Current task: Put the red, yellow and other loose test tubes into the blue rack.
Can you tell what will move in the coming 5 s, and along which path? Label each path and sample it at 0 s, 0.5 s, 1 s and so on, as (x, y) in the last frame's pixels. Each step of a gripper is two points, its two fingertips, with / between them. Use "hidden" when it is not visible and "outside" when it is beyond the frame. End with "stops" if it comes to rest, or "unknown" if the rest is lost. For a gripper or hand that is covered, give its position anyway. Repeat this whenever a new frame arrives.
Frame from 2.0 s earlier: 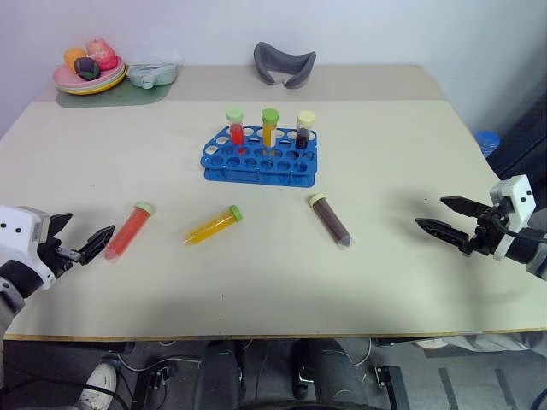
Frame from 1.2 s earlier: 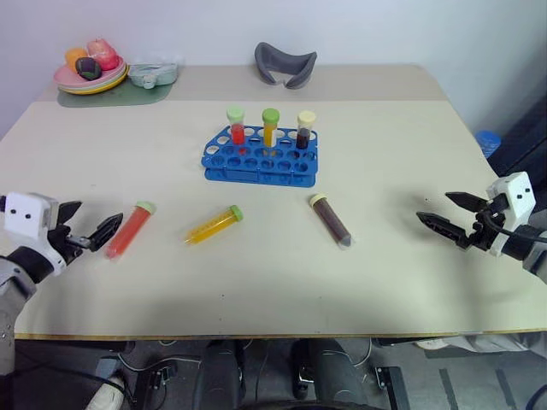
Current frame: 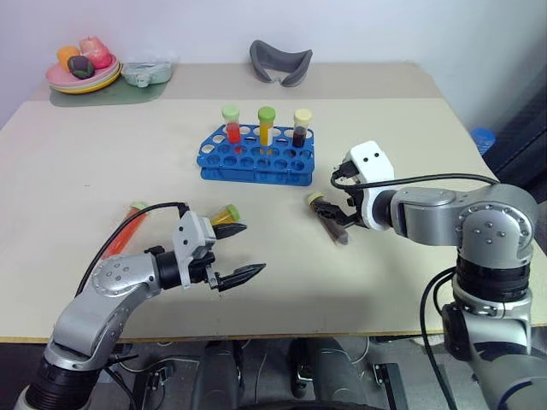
dark brown test tube with cream cap: (328, 220) (328, 220) (323, 221) (323, 223) (321, 223) (322, 222) (308, 209) (290, 166) (298, 153) (306, 139) (299, 139)
left gripper: (247, 226)/(266, 265) (255, 231)/(273, 270) (254, 231)/(272, 271) (254, 229)/(272, 268) (253, 232)/(272, 270) (253, 231)/(272, 272) (244, 224)/(264, 263) (221, 204)/(249, 236) (225, 187)/(256, 214) (228, 171)/(263, 193) (225, 173)/(259, 196)
right gripper: (315, 206)/(341, 180) (306, 233)/(337, 208) (314, 238)/(344, 214) (315, 240)/(345, 218) (313, 237)/(344, 217) (320, 231)/(336, 221) (308, 221)/(323, 211) (290, 181)/(305, 168) (293, 165)/(310, 156) (297, 148)/(316, 145) (289, 149)/(309, 144)

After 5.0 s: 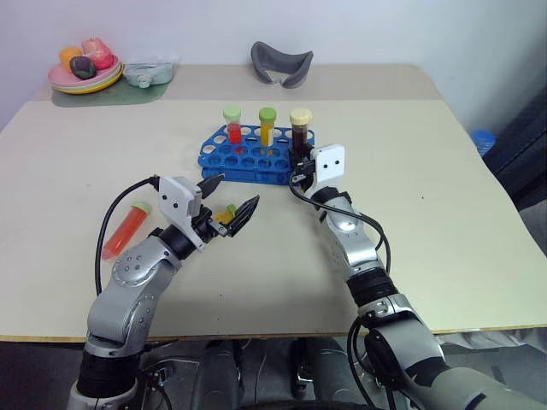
dark brown test tube with cream cap: (299, 139) (300, 140) (299, 154) (301, 154) (304, 154) (305, 154) (305, 154) (306, 154) (305, 155) (305, 155) (301, 155)
yellow test tube with green cap: (211, 225) (211, 225) (211, 225) (213, 224) (215, 223) (216, 223) (216, 223) (217, 223) (217, 223) (218, 223) (229, 115)
left gripper: (225, 173)/(259, 196) (225, 173)/(260, 196) (224, 175)/(258, 196) (205, 177)/(237, 205) (198, 186)/(222, 220) (185, 198)/(208, 235) (185, 206)/(207, 242) (190, 212)/(211, 246) (199, 220)/(211, 239) (202, 221)/(211, 237) (215, 120)/(237, 134)
right gripper: (289, 149)/(309, 144) (290, 149)/(309, 146) (291, 132)/(324, 121) (311, 201)/(333, 172) (310, 234)/(323, 199) (313, 252)/(321, 214) (313, 256)/(320, 217) (310, 257)/(318, 219) (308, 259)/(315, 220) (307, 261)/(313, 221) (306, 254)/(316, 216)

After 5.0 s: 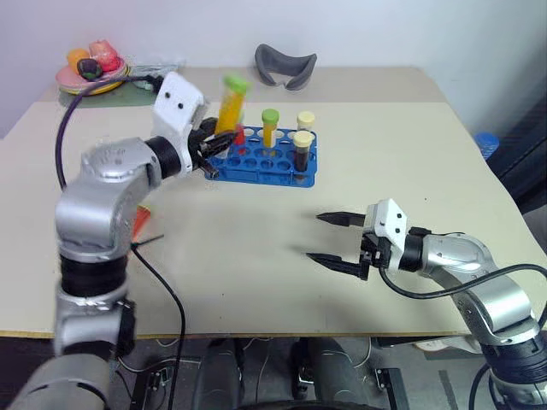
dark brown test tube with cream cap: (301, 155) (311, 155) (311, 155) (311, 155) (311, 156) (312, 156) (311, 156) (309, 156) (299, 155) (299, 155) (305, 156)
yellow test tube with green cap: (229, 115) (273, 132) (278, 135) (279, 140) (278, 144) (276, 154) (275, 154) (274, 154) (264, 155) (264, 155) (270, 155)
red test tube with pale green cap: (127, 232) (139, 225) (139, 225) (139, 225) (139, 225) (139, 225) (138, 225) (137, 225) (126, 232) (127, 231) (133, 228)
left gripper: (215, 120)/(237, 134) (263, 142)/(280, 145) (268, 142)/(286, 144) (269, 148)/(288, 150) (266, 149)/(292, 153) (256, 150)/(301, 158) (194, 146)/(238, 155) (116, 145)/(162, 155) (102, 209)/(138, 230) (101, 225)/(137, 248) (109, 222)/(144, 243)
right gripper: (306, 254)/(316, 216) (298, 231)/(312, 196) (302, 226)/(317, 192) (304, 223)/(321, 190) (302, 222)/(320, 189) (302, 223)/(319, 190) (305, 217)/(324, 187) (309, 210)/(330, 183) (305, 214)/(325, 185) (303, 220)/(323, 192) (300, 220)/(320, 192)

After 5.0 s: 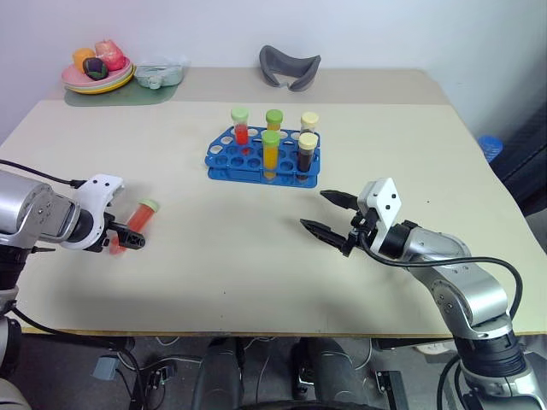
red test tube with pale green cap: (133, 228) (132, 228) (141, 218) (182, 173) (224, 127) (236, 124) (240, 130) (242, 137) (241, 143) (240, 148) (239, 150)
left gripper: (109, 222)/(144, 243) (116, 223)/(140, 238) (130, 215)/(148, 225) (172, 173)/(191, 179) (215, 130)/(234, 132) (227, 127)/(246, 130) (230, 134)/(249, 137) (223, 144)/(243, 148) (180, 166)/(207, 174) (136, 187)/(171, 200) (111, 202)/(148, 216)
right gripper: (300, 220)/(320, 192) (299, 221)/(319, 194) (299, 221)/(319, 193) (300, 214)/(321, 187) (300, 206)/(322, 181) (301, 206)/(323, 181) (301, 207)/(324, 182) (306, 209)/(329, 184) (330, 217)/(352, 192) (355, 226)/(376, 201) (376, 231)/(397, 207)

